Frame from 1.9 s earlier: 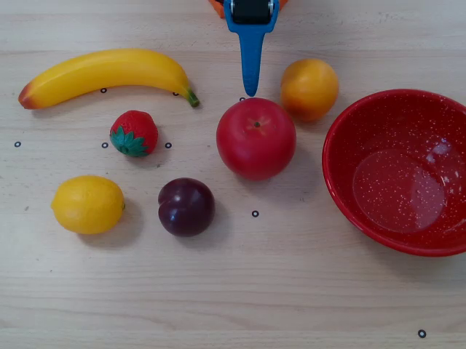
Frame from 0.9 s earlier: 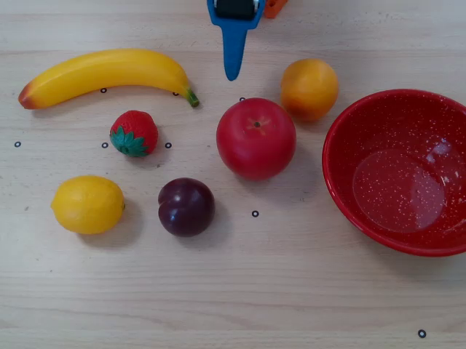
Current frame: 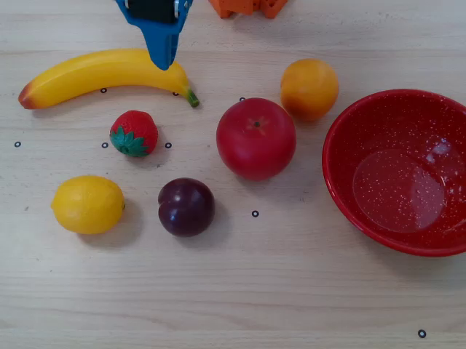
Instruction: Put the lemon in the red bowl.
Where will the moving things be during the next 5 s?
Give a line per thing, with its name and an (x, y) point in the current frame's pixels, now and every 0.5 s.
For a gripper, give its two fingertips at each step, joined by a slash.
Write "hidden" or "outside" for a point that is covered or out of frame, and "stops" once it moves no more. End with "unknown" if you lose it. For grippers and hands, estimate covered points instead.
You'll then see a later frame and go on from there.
blue gripper: (164, 69)/(168, 65) (119, 94)/(123, 89) (100, 140)/(104, 135) (74, 190)/(93, 147) (53, 215)/(85, 156) (52, 236)/(85, 167) (59, 255)/(90, 177) (61, 266)/(92, 180) (58, 268)/(90, 180) (63, 263)/(90, 180) (72, 255)/(90, 181)

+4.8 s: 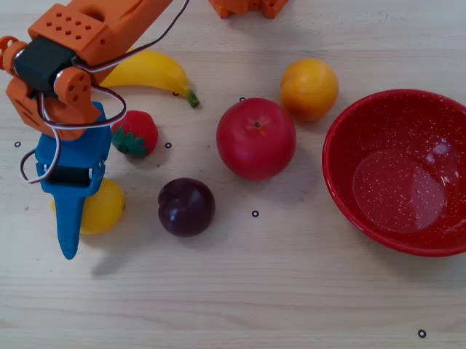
yellow lemon: (88, 205) (89, 201) (87, 203) (90, 193) (92, 137) (180, 104) (325, 88) (411, 105) (408, 171) (437, 205) (436, 207)
blue gripper: (69, 258)/(90, 181) (76, 250)/(90, 180) (77, 247)/(88, 181) (83, 235)/(90, 173) (78, 181)/(95, 121) (174, 148)/(176, 92) (338, 129)/(307, 78) (438, 143)/(385, 95) (442, 204)/(382, 156) (413, 125)/(406, 119) (252, 79)/(252, 73)

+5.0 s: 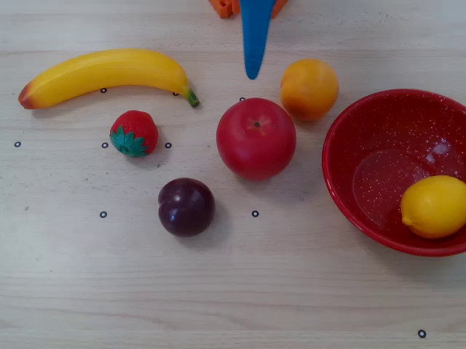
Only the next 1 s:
blue gripper: (252, 79)/(252, 73) (246, 86)/(246, 81) (240, 94)/(241, 89)

